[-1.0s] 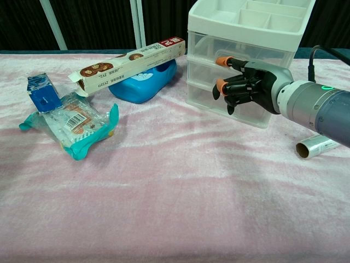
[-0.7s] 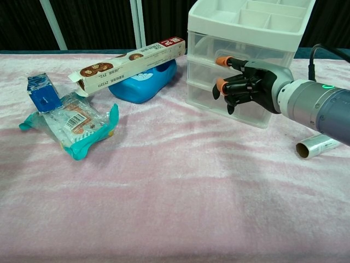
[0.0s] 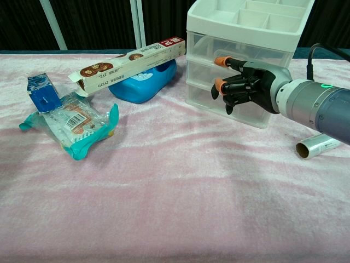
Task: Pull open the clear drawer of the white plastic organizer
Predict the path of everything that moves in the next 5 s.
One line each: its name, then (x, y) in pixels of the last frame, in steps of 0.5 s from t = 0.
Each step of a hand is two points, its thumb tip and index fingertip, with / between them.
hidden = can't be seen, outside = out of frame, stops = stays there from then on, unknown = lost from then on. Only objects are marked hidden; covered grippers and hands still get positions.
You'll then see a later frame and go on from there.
clear plastic drawer: (244, 46) (242, 47) (238, 51) (234, 55) (232, 59) (229, 65) (229, 70) stops
five-fingered robot hand: (217, 79)/(214, 61) (215, 81)/(212, 64) (209, 88)/(205, 68) (205, 94)/(199, 72) (203, 99)/(196, 77) (199, 108)/(191, 83) (203, 116)/(195, 90) (219, 145)/(206, 119) (265, 153)/(248, 127) outside outside

